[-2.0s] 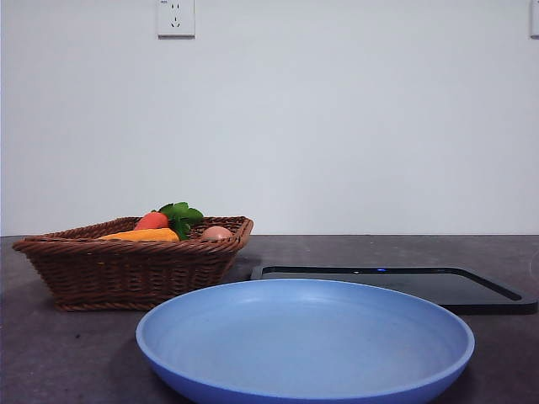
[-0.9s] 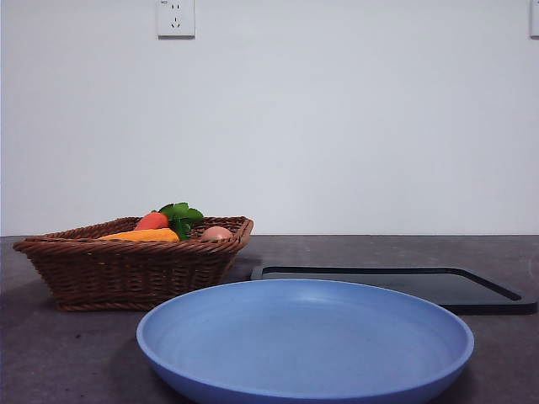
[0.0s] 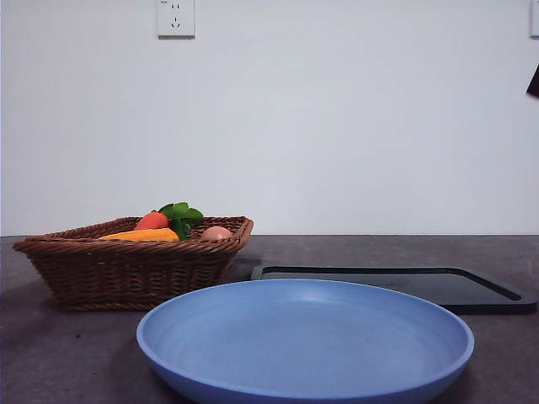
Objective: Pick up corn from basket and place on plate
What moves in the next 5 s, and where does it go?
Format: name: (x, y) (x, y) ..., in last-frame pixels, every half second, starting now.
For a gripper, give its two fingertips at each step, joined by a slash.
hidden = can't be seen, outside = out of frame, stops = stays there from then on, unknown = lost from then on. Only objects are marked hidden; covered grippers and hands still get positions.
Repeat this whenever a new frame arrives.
blue plate: (305, 343) (305, 343) (306, 344) (327, 318) (322, 181) (350, 72) (376, 79) (379, 80) (381, 92) (342, 188) (333, 182)
orange-yellow corn cob: (140, 242) (140, 242) (140, 242) (140, 242) (140, 242) (140, 242) (140, 242) (140, 236) (142, 150) (221, 58) (302, 151)
left gripper: outside outside outside outside outside (55, 151)/(103, 137) (109, 230)/(151, 235) (108, 243)/(148, 246) (119, 159)/(164, 163) (215, 88)/(252, 64) (275, 163)/(334, 164)
right gripper: (528, 93)/(537, 122) (436, 232)/(481, 265) (408, 313)/(443, 320) (421, 293)/(429, 294) (413, 158)/(421, 161) (438, 56)/(445, 61) (458, 62)/(465, 66) (459, 65)/(467, 68) (461, 77)/(468, 80) (421, 176)/(429, 178) (413, 171)/(420, 174)

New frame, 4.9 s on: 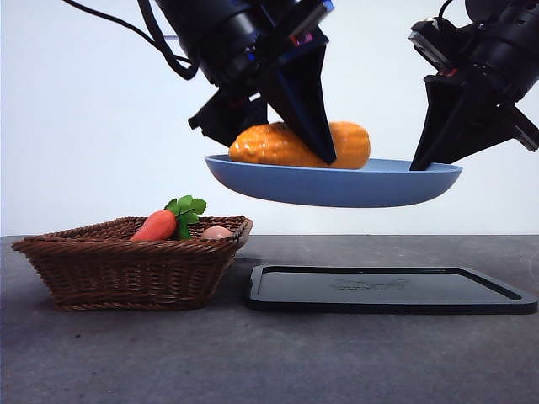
blue plate: (334, 180) (333, 190) (340, 190) (367, 221) (375, 264) (372, 271) stops
orange-yellow corn cob: (301, 147) (317, 168) (349, 168) (375, 211) (378, 255) (376, 262) stops
left gripper: (274, 160)/(332, 162) (284, 156)/(343, 142) (290, 93)/(347, 53) (290, 66)/(346, 17) (290, 63)/(345, 13) (289, 64)/(344, 13) (289, 64)/(344, 13) (305, 48)/(322, 33) (321, 35)/(328, 29) (340, 20)/(347, 13) outside
right gripper: (413, 171)/(420, 173) (414, 174)/(422, 175) (421, 174)/(428, 176) (443, 205)/(450, 208) (447, 260)/(454, 264) (438, 252)/(464, 268) (479, 74)/(508, 96) outside outside outside outside

